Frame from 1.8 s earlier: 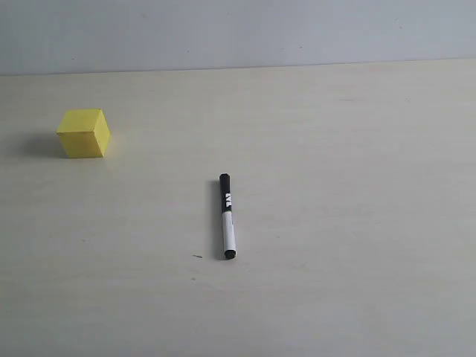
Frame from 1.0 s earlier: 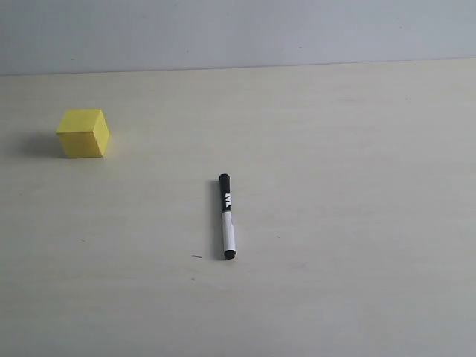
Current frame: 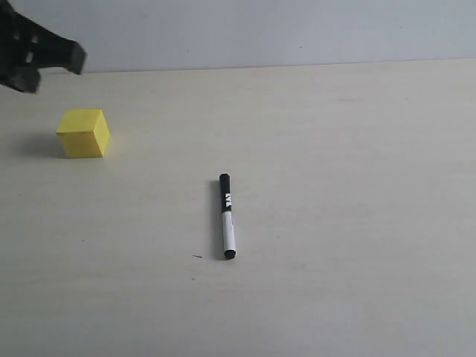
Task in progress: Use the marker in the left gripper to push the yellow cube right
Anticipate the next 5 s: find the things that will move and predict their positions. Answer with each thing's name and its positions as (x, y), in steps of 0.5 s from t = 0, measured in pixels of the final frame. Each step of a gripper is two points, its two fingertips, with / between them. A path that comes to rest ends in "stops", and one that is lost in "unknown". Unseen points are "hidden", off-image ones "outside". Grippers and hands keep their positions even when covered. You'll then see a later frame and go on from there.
robot's left gripper: (25, 78)/(29, 79) (172, 184)/(207, 186) (190, 222)/(232, 216) (203, 204)/(242, 203) (187, 207)/(229, 211) (213, 222)/(254, 221) (211, 227)/(252, 227) (211, 228)/(252, 228) (214, 228)/(250, 228) stops

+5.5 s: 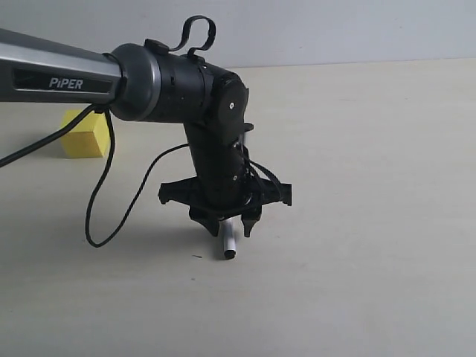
black and white marker: (227, 216) (227, 216) (228, 216) (229, 215) (230, 215) (188, 187) (117, 141) (45, 95) (6, 116) (0, 137) (0, 146)
robot's left gripper: (217, 232)/(250, 234) (216, 231)/(249, 233) (215, 232)/(248, 234) (223, 232)/(239, 233) (219, 236)/(241, 238) (230, 182)/(244, 185) (85, 77)/(94, 87) (20, 87)/(22, 98) outside outside outside

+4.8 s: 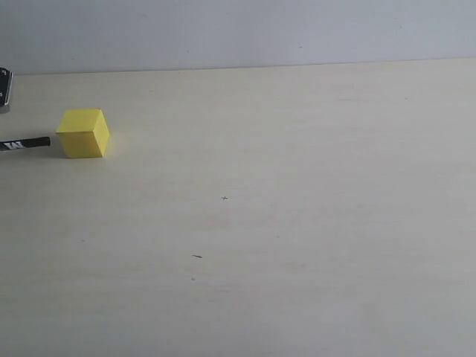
yellow cube: (83, 133) (83, 133) (98, 132) (117, 132) (137, 131) (164, 130) (170, 129) (187, 130) (203, 131) (208, 131) (220, 129)
black and white marker: (0, 147) (0, 144) (21, 140) (47, 136) (72, 132) (91, 129) (89, 130) (97, 134) (125, 138) (142, 139) (147, 136)
robot's left gripper: outside outside (3, 135)/(0, 145) outside (28, 133)/(25, 142) (88, 127)/(85, 136) (60, 132)/(57, 141) (118, 114)/(115, 123) (101, 139)/(98, 147) (126, 140)/(122, 148) (146, 138)/(144, 147)

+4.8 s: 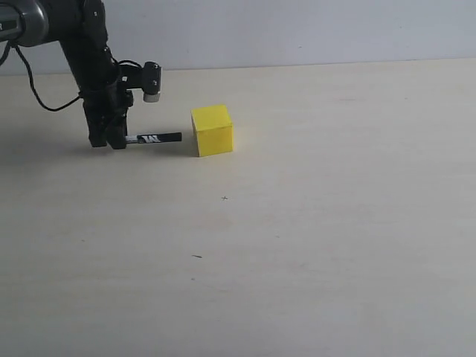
yellow cube: (212, 130) (235, 128) (255, 121) (257, 121) (257, 121) (257, 121) (259, 121) (287, 122) (301, 120) (306, 119) (306, 119)
black and white marker: (138, 139) (163, 130) (193, 114) (163, 106) (149, 111) (167, 114) (188, 123) (204, 120) (209, 124) (218, 125) (234, 121)
robot's left gripper: (124, 140)/(122, 148) (161, 127)/(159, 136) (180, 116)/(180, 125) (147, 108)/(147, 117) (125, 113)/(125, 122) (152, 114)/(151, 122) (174, 121)/(173, 130) (190, 118)/(190, 127) (200, 123)/(199, 133) (197, 122)/(196, 132) (217, 119)/(216, 129)

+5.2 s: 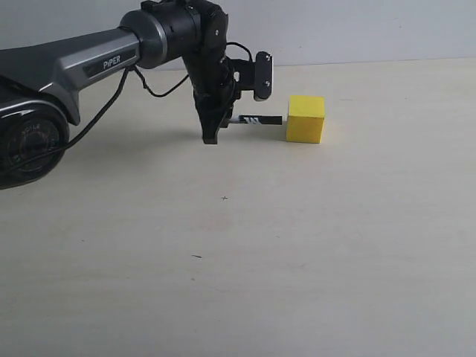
yellow cube: (306, 119) (311, 120) (312, 120) (318, 119) (326, 119) stops
black and white marker: (240, 120) (236, 114) (239, 116) (246, 121) (259, 119) (265, 117) (266, 118) (268, 121) (219, 92) (199, 63) (173, 161)
robot's left gripper: (224, 116)/(223, 126) (218, 115)/(218, 125) (222, 111)/(222, 121) (228, 118)/(229, 128) (241, 118)/(241, 129) (245, 112)/(246, 123) (245, 114)/(247, 125) (247, 118)/(249, 129) (203, 100)/(211, 108) (185, 89)/(199, 92) (166, 186)/(181, 186)

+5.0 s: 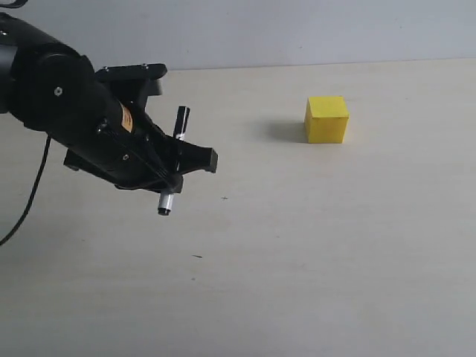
black and white marker: (173, 161) (199, 205) (213, 210) (217, 213) (220, 216) (223, 216) stops
robot's left gripper: (166, 186)/(181, 186) (195, 229)/(209, 226) (210, 233)/(224, 229) (213, 236)/(227, 232) (215, 238)/(230, 234) (211, 240)/(242, 232) (209, 231)/(241, 223) (177, 136)/(177, 136) (151, 142)/(152, 142) (136, 129)/(137, 129) outside

